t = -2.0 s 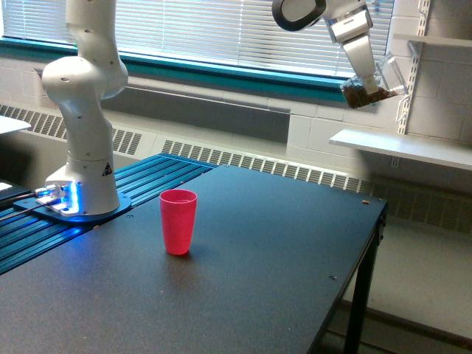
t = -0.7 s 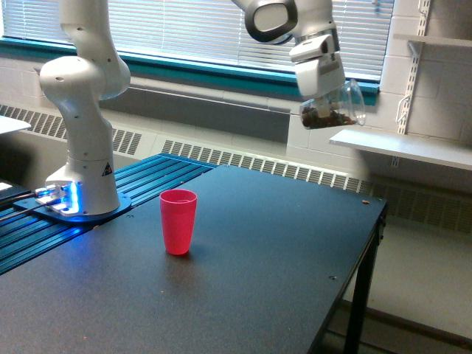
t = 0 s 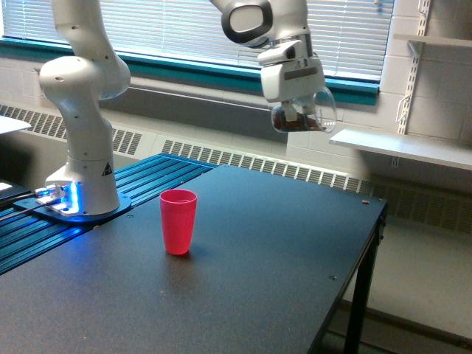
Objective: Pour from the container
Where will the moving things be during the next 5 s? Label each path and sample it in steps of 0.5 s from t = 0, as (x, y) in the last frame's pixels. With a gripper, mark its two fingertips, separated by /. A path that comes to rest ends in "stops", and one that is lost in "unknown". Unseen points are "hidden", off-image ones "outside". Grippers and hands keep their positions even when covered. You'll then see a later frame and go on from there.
clear plastic cup: (304, 112) (294, 116) (285, 120) (271, 113) (258, 114) (244, 123) (226, 128) (206, 133) (192, 136) (187, 139) (190, 142)
gripper: (303, 113)/(304, 112) (290, 112)/(293, 111) (284, 120)/(287, 119) (265, 111)/(268, 110) (254, 116)/(257, 115) (241, 122)/(244, 122) (227, 126)/(231, 125) (210, 131)/(214, 131) (197, 134)/(200, 134) (193, 139)/(196, 140) (197, 141)/(200, 141)

